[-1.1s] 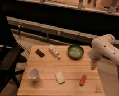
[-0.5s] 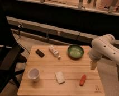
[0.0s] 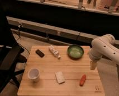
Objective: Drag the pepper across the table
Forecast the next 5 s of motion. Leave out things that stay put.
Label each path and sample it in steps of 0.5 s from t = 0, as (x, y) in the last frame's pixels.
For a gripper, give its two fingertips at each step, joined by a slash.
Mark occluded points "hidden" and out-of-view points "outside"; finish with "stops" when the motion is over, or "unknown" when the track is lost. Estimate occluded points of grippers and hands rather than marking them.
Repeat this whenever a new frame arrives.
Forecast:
robot's right gripper: (92, 69)/(88, 56) (92, 69)/(88, 56) (92, 70)/(88, 56) (91, 71)/(87, 58) (90, 73)/(85, 60) (90, 75)/(84, 61) (90, 76)/(82, 62) (89, 77)/(81, 64) (88, 78)/(80, 66) (88, 79)/(80, 67) (87, 80)/(80, 67)

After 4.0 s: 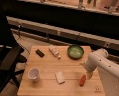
robot's right gripper: (88, 78)/(80, 66) (88, 79)/(80, 67) (87, 80)/(80, 67) (87, 81)/(80, 69) (87, 82)/(80, 69) (86, 83)/(79, 70) (86, 83)/(79, 70) stops

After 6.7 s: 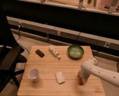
red pepper: (81, 79) (81, 78) (80, 76) (80, 74) (80, 73) (80, 72) (79, 70) (79, 69) (79, 68) stops
robot's right gripper: (83, 82)/(79, 76) (81, 79)/(80, 79) (81, 78)/(81, 77) (81, 76)/(80, 76) (81, 76)/(80, 75) (80, 74)/(80, 73) (80, 72)/(79, 71) (80, 71)/(80, 70) (80, 70)/(80, 70) stops

